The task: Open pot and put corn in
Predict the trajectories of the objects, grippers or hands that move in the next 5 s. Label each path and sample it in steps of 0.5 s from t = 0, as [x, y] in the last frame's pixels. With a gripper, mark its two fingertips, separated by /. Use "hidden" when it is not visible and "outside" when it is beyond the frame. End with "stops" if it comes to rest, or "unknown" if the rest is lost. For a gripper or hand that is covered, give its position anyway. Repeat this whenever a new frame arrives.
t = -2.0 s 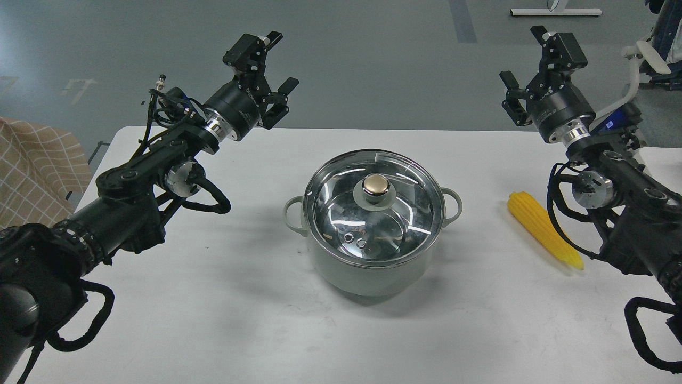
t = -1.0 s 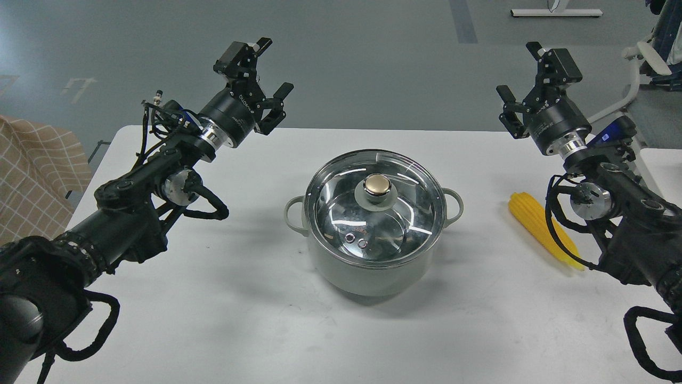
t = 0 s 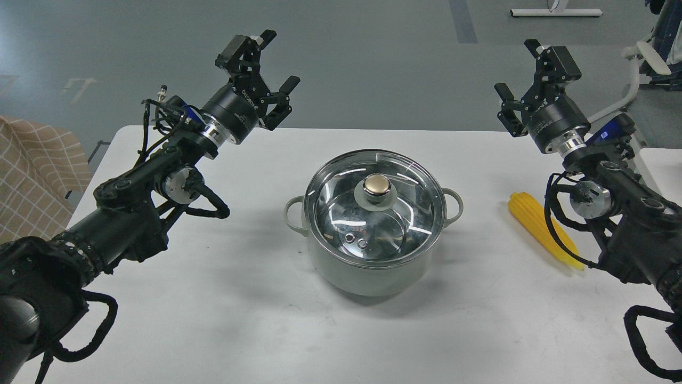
glass pot lid: [374, 207] [374, 207] [374, 207] [374, 207] [374, 207] [356, 197] [256, 135] [177, 171] [162, 220] [162, 242] [161, 245]
robot's left gripper: [270, 35]/[295, 77] outside/[308, 7] [434, 103]/[406, 73] [407, 192]/[388, 150] [396, 197]/[386, 175] [393, 185]/[393, 183] [324, 78]/[323, 76] [180, 152]/[179, 150] [164, 201]/[161, 199] [167, 223]/[159, 218] [173, 231]/[145, 214]
robot's right gripper: [525, 45]/[496, 85] [533, 41]/[504, 82] [550, 40]/[520, 81] [555, 47]/[525, 88] [553, 50]/[524, 90] [552, 51]/[523, 91] [552, 53]/[523, 93] [551, 59]/[522, 98] [550, 64]/[522, 103] stops

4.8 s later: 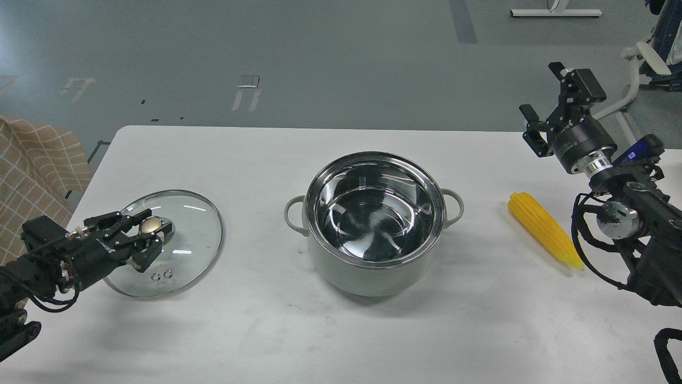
yellow corn cob: [546, 229] [546, 229] [546, 229] [546, 229] [546, 229] [546, 214] [527, 147] [454, 132] [392, 180] [379, 203] [374, 214]
robot's left gripper: [172, 231]/[147, 216] [169, 191]/[138, 177] outside/[168, 25] outside outside stops
robot's right gripper: [549, 68]/[521, 107] [556, 65]/[529, 105] [537, 115]/[558, 137] [546, 204]/[582, 193] [525, 230]/[554, 217] [537, 232]/[537, 232] [527, 144]/[528, 144] [435, 131]/[437, 130] [378, 199]/[383, 191] [371, 215]/[385, 189] [357, 192]/[381, 162]

